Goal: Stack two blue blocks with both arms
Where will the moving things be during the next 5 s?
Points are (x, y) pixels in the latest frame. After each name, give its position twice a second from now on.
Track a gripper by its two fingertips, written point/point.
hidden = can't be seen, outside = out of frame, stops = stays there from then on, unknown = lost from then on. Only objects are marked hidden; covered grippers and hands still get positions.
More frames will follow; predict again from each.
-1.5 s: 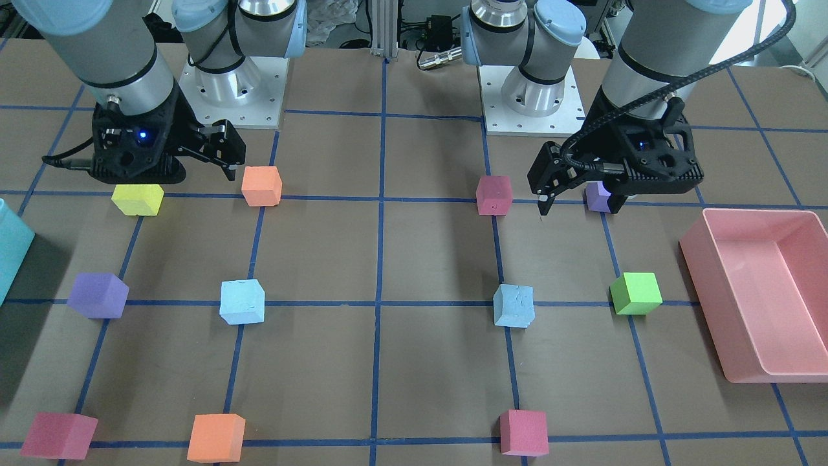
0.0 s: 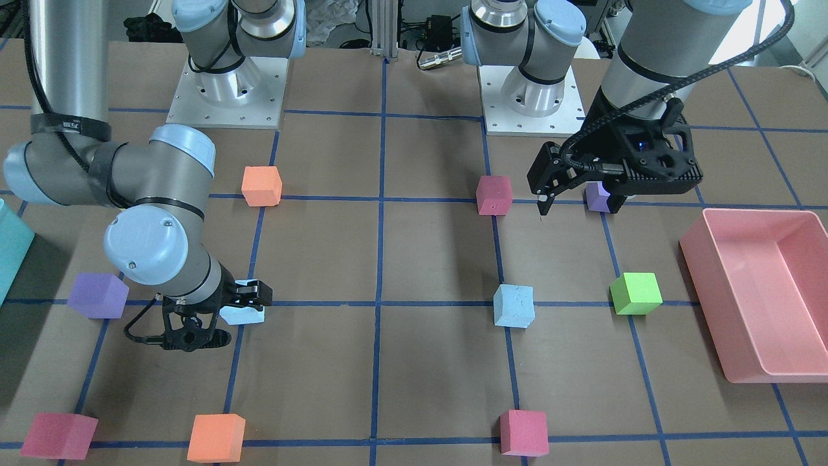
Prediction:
light blue block: (242, 302) (243, 302) (245, 305) (289, 310) (340, 315) (355, 310) (369, 305) stops
robot's left gripper: (607, 209)/(544, 211) (607, 209)/(544, 211) (605, 212)/(542, 214) (585, 247)/(528, 246) (563, 289)/(512, 286) (554, 301)/(506, 299) (547, 305)/(501, 303) (545, 312)/(504, 310) (545, 310)/(498, 307) (541, 307)/(497, 304) (517, 302)/(491, 302)
robot's right gripper: (259, 305)/(208, 307) (263, 301)/(216, 303) (258, 305)/(229, 306) (290, 315)/(260, 314) (357, 316)/(330, 311) (382, 309)/(356, 304) (389, 307)/(364, 302) (396, 305)/(354, 297) (383, 303)/(334, 293) (299, 279)/(241, 270) (256, 240)/(193, 231)

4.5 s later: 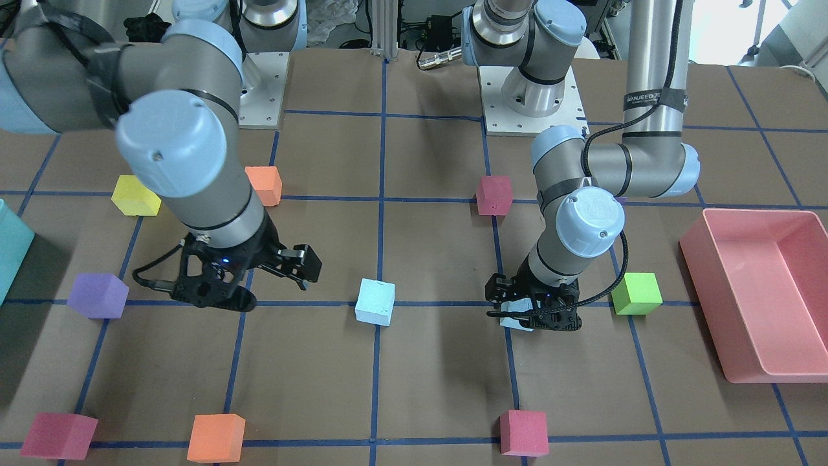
light blue block: (517, 308) (504, 302) (458, 297) (408, 293) (376, 289) stops
robot's left gripper: (541, 307)/(497, 304) (520, 303)/(493, 303) (460, 281)/(430, 281) (409, 285)/(382, 284) (386, 295)/(361, 293) (385, 292)/(359, 289) (387, 290)/(362, 288) (390, 291)/(362, 289) (411, 283)/(358, 279) (530, 253)/(470, 248) (611, 192)/(546, 187)
robot's right gripper: (305, 283)/(248, 274) (258, 240)/(195, 232) (231, 228)/(168, 219) (222, 205)/(158, 196) (229, 186)/(165, 179) (228, 185)/(164, 177) stops

